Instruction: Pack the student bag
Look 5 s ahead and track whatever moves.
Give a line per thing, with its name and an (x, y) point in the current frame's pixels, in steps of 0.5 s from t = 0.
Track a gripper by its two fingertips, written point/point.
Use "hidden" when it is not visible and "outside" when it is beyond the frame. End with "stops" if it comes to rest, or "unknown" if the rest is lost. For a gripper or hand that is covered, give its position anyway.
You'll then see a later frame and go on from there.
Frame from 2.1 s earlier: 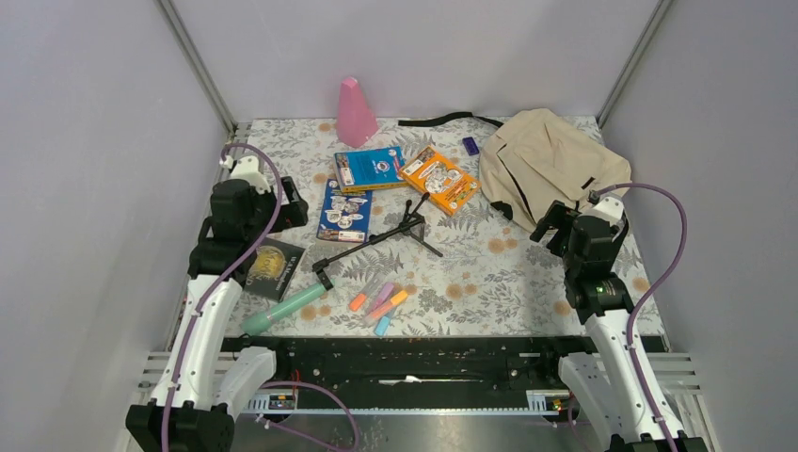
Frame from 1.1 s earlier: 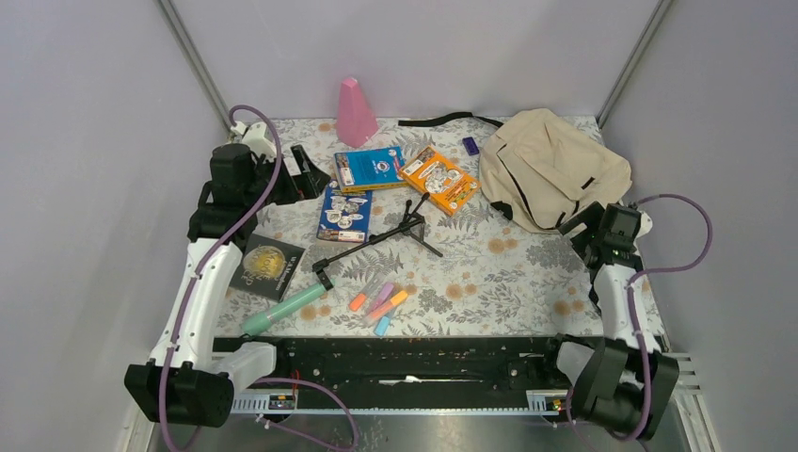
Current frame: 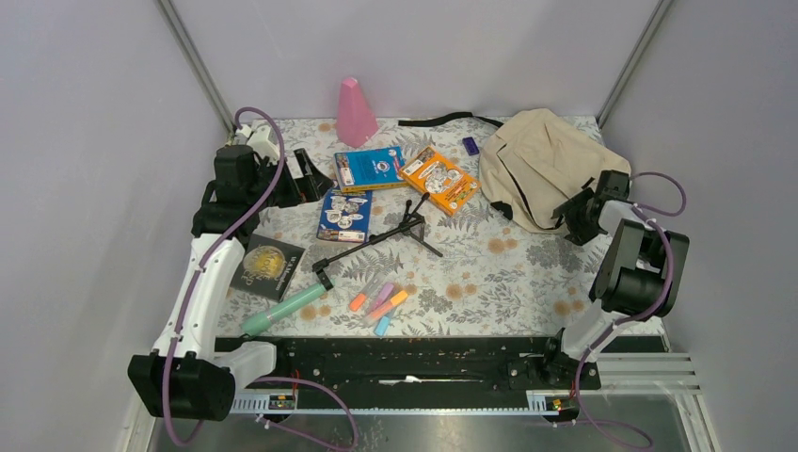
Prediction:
beige backpack: (550, 169) (550, 170) (555, 191) (558, 204) (544, 219) (545, 221) stops
robot's left gripper: (301, 188)/(332, 182) (301, 188)/(332, 182) (303, 190)/(334, 184) (306, 189)/(336, 184) (311, 190)/(341, 185) (356, 204)/(384, 216) (436, 234)/(460, 254) (443, 242)/(468, 256) (436, 242)/(462, 255) (443, 243)/(469, 254) (446, 247)/(471, 258)
robot's right gripper: (553, 217)/(566, 235) (558, 224)/(558, 224) (564, 219)/(564, 219) (576, 219)/(576, 219) (526, 244)/(528, 246) (529, 232)/(556, 255) (537, 237)/(561, 254) (525, 251)/(540, 259) (523, 255)/(523, 255) (527, 257)/(527, 257) (502, 253)/(502, 253)

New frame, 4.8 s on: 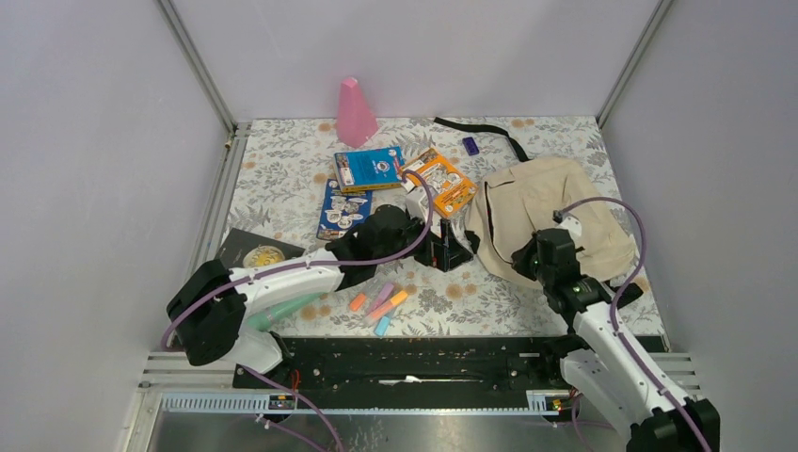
robot's left gripper: (447, 244)/(472, 255) (438, 256)/(463, 267) (434, 258)/(458, 267) (464, 248)/(490, 250) (475, 255)/(493, 255) (476, 253)/(490, 253) (474, 254)/(489, 255) (478, 249)/(493, 249) (481, 254)/(495, 254) (482, 257)/(491, 257) (484, 261)/(484, 261)
robot's right gripper: (514, 254)/(514, 254) (483, 249)/(485, 250) (474, 241)/(497, 244) (526, 251)/(555, 265) (531, 259)/(559, 274) (527, 264)/(555, 278) (526, 264)/(554, 278) (524, 265)/(552, 279) (523, 265)/(551, 279) (522, 266)/(550, 279) (507, 271)/(537, 280)

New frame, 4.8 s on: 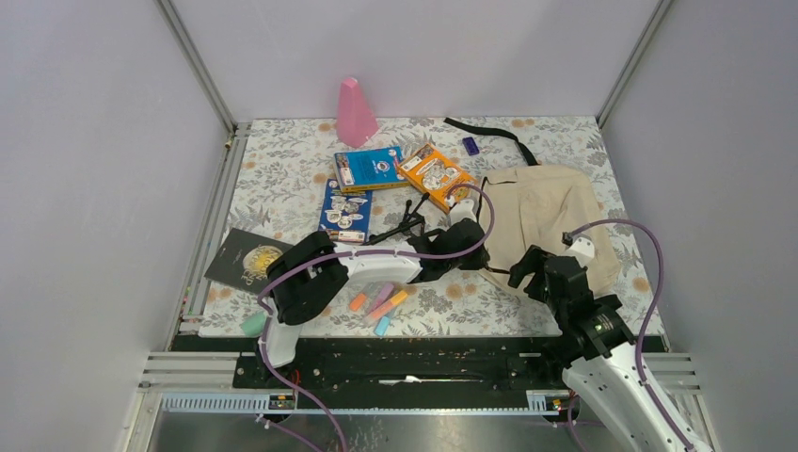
beige backpack: (545, 232) (543, 234) (540, 236) (539, 236) (538, 237) (537, 237) (536, 235) (535, 234) (536, 234) (527, 236) (510, 242)
robot's left gripper: (487, 257)/(488, 257) (489, 251)/(489, 251) (491, 238)/(491, 238) (488, 234)/(488, 234) (490, 234)/(490, 234) (484, 228)/(484, 228) (484, 218)/(484, 218) (480, 208)/(480, 208) (473, 193)/(474, 193) (471, 194)/(472, 194) (468, 204)/(468, 204)
robot's right gripper: (512, 268)/(542, 279) (490, 278)/(520, 281) (481, 259)/(509, 252) (483, 259)/(508, 252) (489, 259)/(507, 253) (504, 252)/(504, 252) (511, 248)/(511, 248) (517, 248)/(517, 248) (525, 249)/(525, 249) (533, 247)/(559, 252) (488, 253)/(510, 248)

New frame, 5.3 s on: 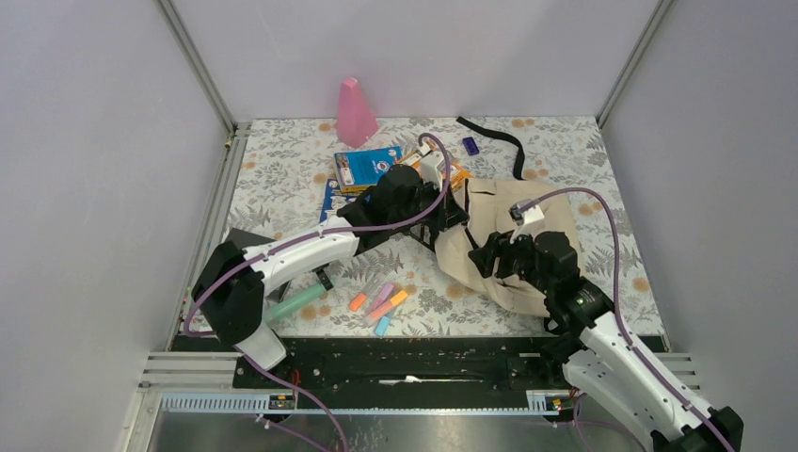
beige backpack: (511, 246) (511, 248) (511, 250) (510, 253) (510, 258) (509, 263) (509, 268) (505, 271) stops
robot's left gripper: (469, 216)/(469, 216) (469, 223)/(469, 223) (466, 216)/(466, 216) (467, 214)/(467, 214) (460, 200)/(460, 200) (462, 192)/(462, 192) (460, 191)/(460, 191) (460, 206)/(460, 206) (460, 212)/(461, 212) (460, 211)/(461, 212) (465, 202)/(465, 202)
robot's right gripper: (469, 252)/(487, 246) (471, 249)/(472, 249) (474, 251)/(474, 251) (475, 255)/(475, 255) (477, 264)/(477, 264) (482, 270)/(482, 270) (487, 279)/(487, 279) (482, 277)/(498, 271) (467, 259)/(482, 255) (460, 253)/(467, 252) (458, 256)/(458, 256)

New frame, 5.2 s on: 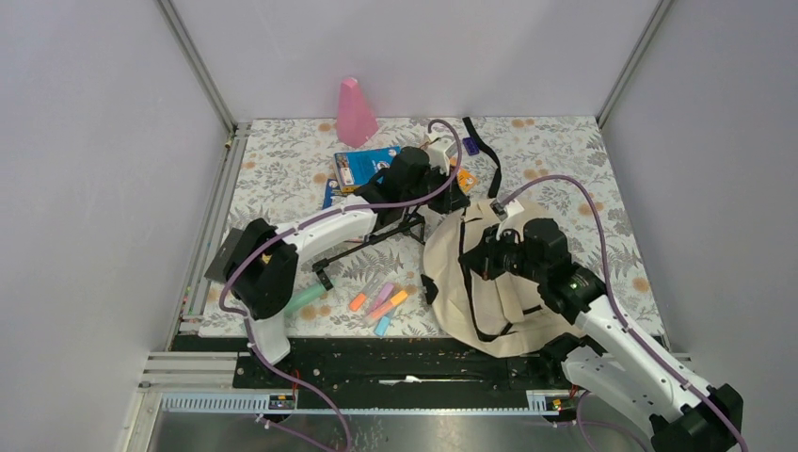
robot's left gripper: (468, 201)/(468, 201) (473, 203)/(474, 203) (479, 201)/(479, 202) (463, 187)/(463, 187) (457, 183)/(466, 186) (413, 181)/(443, 192) (421, 248)/(452, 262) (432, 262)/(433, 262) (423, 259)/(424, 259) (425, 263)/(426, 263) (425, 265)/(429, 266)
robot's right gripper: (459, 258)/(459, 258) (470, 259)/(470, 259) (479, 257)/(479, 257) (477, 261)/(477, 261) (481, 257)/(481, 257) (494, 249)/(494, 249) (492, 247)/(492, 247) (500, 242)/(500, 242) (544, 212)/(544, 212) (572, 211)/(572, 211) (554, 225)/(554, 225)

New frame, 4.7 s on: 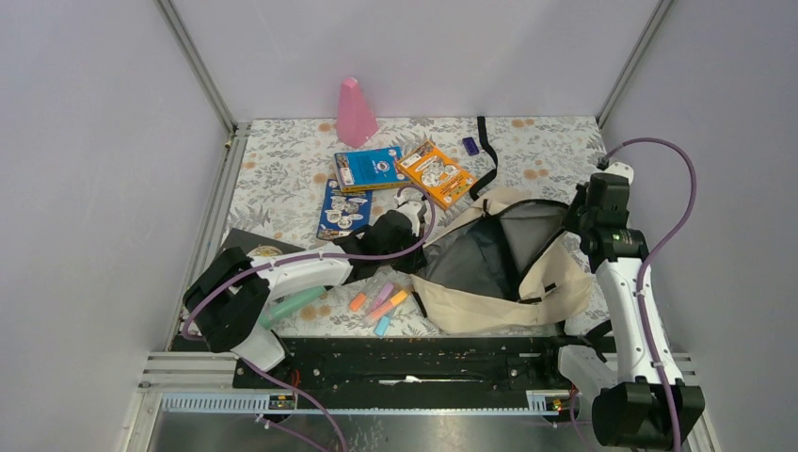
robot's left gripper: (426, 263)/(426, 263) (422, 260)/(439, 267) (412, 243)/(440, 255) (384, 228)/(413, 235) (381, 244)/(409, 248) (401, 263)/(428, 266) (412, 272)/(439, 276) (428, 277)/(432, 277) (429, 279)/(429, 279) (422, 256)/(450, 265) (402, 237)/(432, 245)
robot's right gripper: (573, 214)/(573, 214) (543, 229)/(559, 236) (546, 225)/(571, 235) (534, 220)/(558, 227) (476, 247)/(498, 242) (444, 284)/(463, 275) (465, 273)/(465, 273) (533, 237)/(533, 237) (562, 241)/(562, 241) (524, 247)/(544, 253) (527, 236)/(552, 243)

